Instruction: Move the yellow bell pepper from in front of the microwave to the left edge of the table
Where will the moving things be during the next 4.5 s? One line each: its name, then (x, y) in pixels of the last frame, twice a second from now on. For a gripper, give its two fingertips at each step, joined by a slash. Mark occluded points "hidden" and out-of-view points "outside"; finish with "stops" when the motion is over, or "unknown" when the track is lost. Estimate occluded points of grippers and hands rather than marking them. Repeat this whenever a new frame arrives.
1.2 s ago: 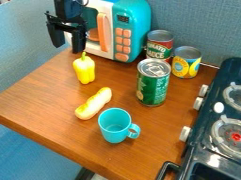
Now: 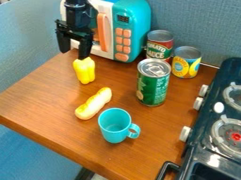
yellow bell pepper: (84, 69) (84, 69) (84, 69) (83, 68) (81, 67) (43, 76) (25, 94) (23, 96) stops
black robot gripper: (65, 52)/(83, 59) (69, 55)/(84, 60) (73, 57)/(83, 60) (77, 57)/(81, 58) (73, 55)/(76, 56) (34, 63)/(38, 64) (16, 82)/(20, 83) (13, 78)/(23, 81) (13, 66)/(34, 72) (59, 62)/(78, 73)

